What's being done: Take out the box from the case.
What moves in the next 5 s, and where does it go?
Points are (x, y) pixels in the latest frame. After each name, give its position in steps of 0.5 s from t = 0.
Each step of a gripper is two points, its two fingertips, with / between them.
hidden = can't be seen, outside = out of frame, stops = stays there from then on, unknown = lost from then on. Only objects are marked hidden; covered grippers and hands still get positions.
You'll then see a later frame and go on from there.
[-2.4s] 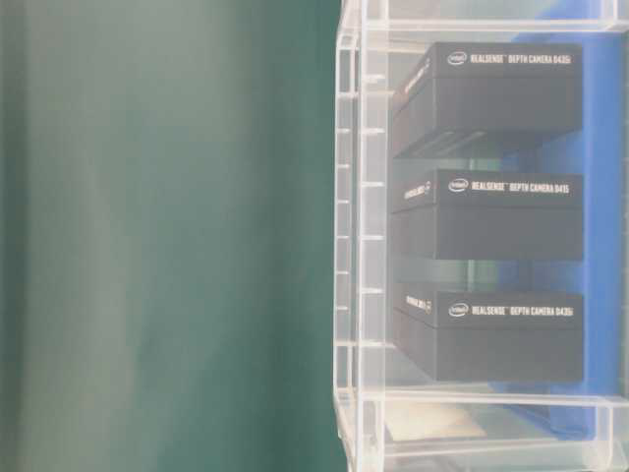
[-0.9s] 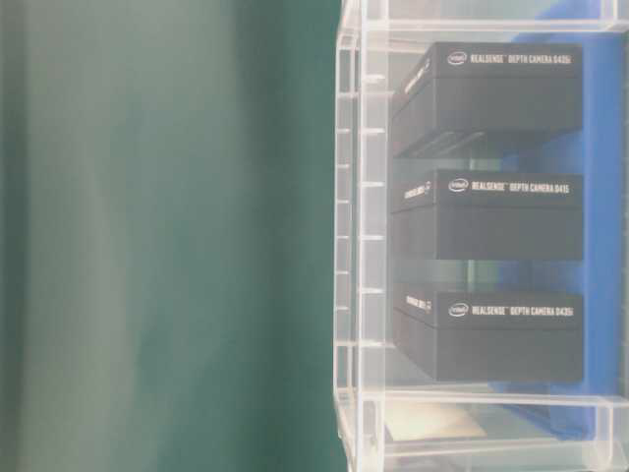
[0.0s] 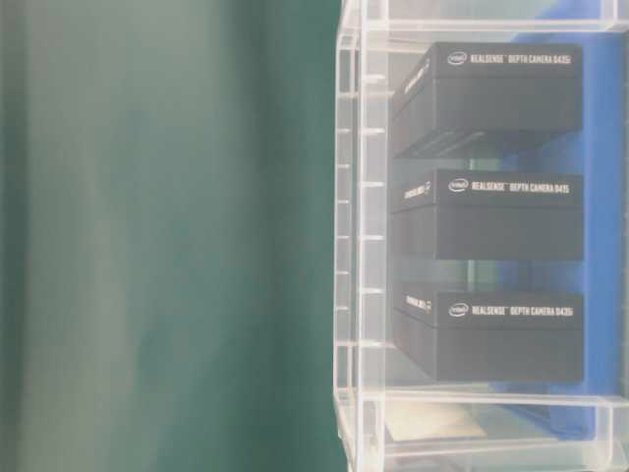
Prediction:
robot's right gripper: outside outside outside outside outside outside outside outside outside outside (301, 13)/outside

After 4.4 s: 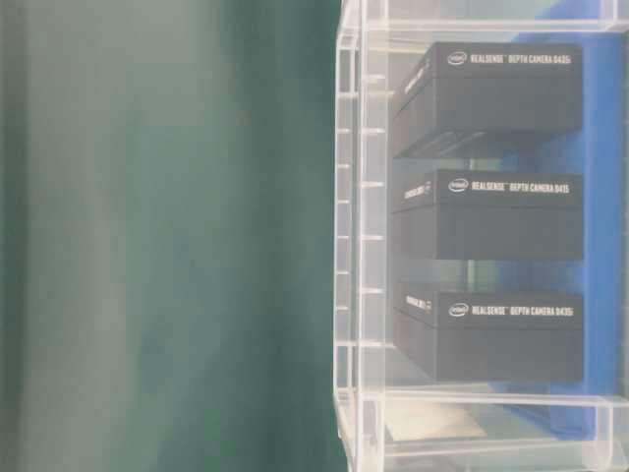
robot's right gripper: outside outside (295, 127)/(307, 23) (302, 255)/(319, 149) (307, 280)/(323, 171) (307, 279)/(323, 170) (308, 278)/(323, 169) (307, 279)/(323, 170) (335, 276)/(346, 167) (398, 274)/(410, 165) (418, 268)/(431, 162)

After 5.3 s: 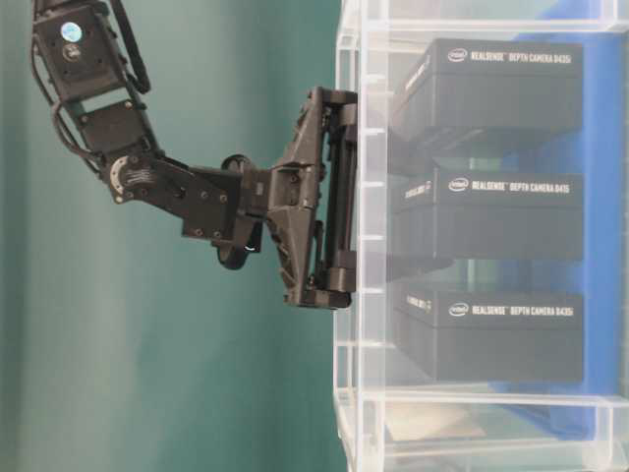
black RealSense D415 box: (487, 215) (487, 206) (448, 214) (409, 221) (294, 211) (253, 200) (242, 200) (242, 200) (242, 200) (241, 202) (234, 200)
robot's right gripper: (440, 271)/(453, 166) (448, 257)/(457, 181) (444, 259)/(453, 183) (367, 270)/(374, 194) (256, 266)/(260, 187) (208, 257)/(212, 177) (200, 253)/(204, 173) (199, 253)/(203, 173) (200, 253)/(204, 173) (198, 253)/(202, 173) (186, 267)/(191, 176)

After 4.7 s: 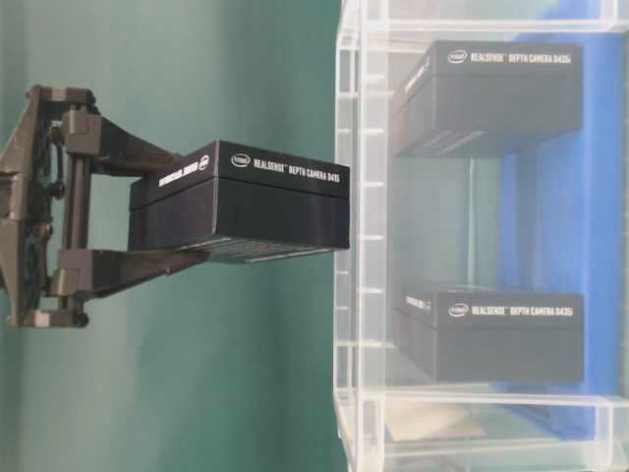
black RealSense D415 box: (241, 204) (230, 197) (218, 170) (207, 124) (313, 128) (451, 147) (569, 162) (605, 159) (606, 167) (604, 177) (604, 177)
robot's right gripper: (196, 259)/(200, 177) (176, 271)/(181, 173) (134, 269)/(143, 135) (102, 245)/(114, 81) (145, 258)/(152, 95) (335, 280)/(338, 117) (577, 273)/(586, 114) outside (627, 280)/outside (609, 289)/(620, 81) (361, 272)/(385, 73)

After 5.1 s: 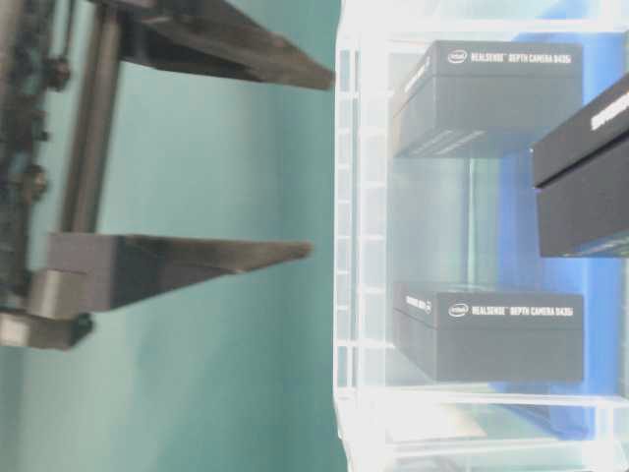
robot's right gripper: (290, 264)/(319, 71) (268, 264)/(296, 76) (238, 181)/outside outside outside outside outside outside stops

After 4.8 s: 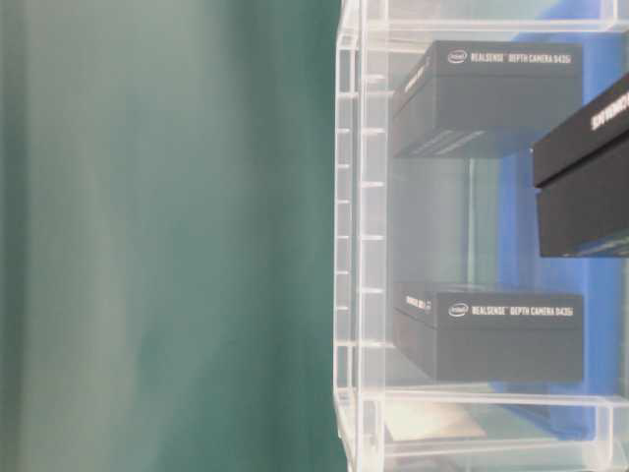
robot's left gripper: outside outside/(210, 396) (239, 391)/(219, 290) (244, 364)/(224, 264) (244, 370)/(226, 269) (244, 370)/(226, 270) (255, 375)/(239, 274) (317, 377)/(304, 276) (394, 370)/(390, 269) (427, 374)/(421, 275) (441, 366)/(435, 268)

